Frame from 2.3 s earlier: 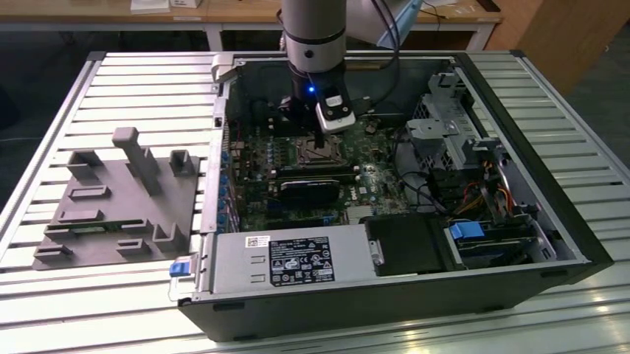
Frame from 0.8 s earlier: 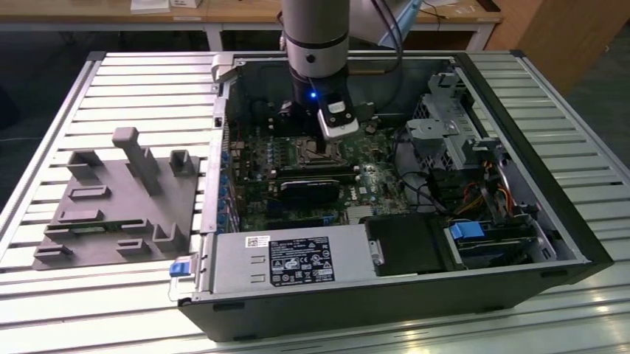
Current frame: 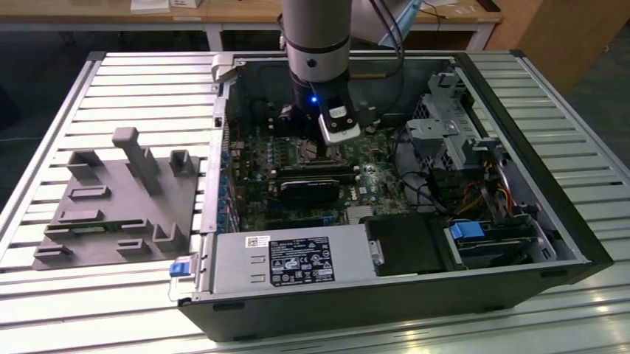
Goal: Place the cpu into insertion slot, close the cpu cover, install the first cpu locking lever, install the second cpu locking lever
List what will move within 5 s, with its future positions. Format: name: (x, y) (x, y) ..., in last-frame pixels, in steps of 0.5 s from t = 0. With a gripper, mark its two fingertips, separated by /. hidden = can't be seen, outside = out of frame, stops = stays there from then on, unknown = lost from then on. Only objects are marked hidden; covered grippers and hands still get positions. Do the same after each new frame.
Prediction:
gripper: (324, 158)/(323, 158) (323, 158)/(322, 158) (320, 159)/(319, 159) (315, 161)/(315, 161) (314, 165)/(314, 165) (312, 165)/(312, 165) (311, 165)/(311, 165) (310, 165)/(310, 165) (309, 168)/(309, 168) stops

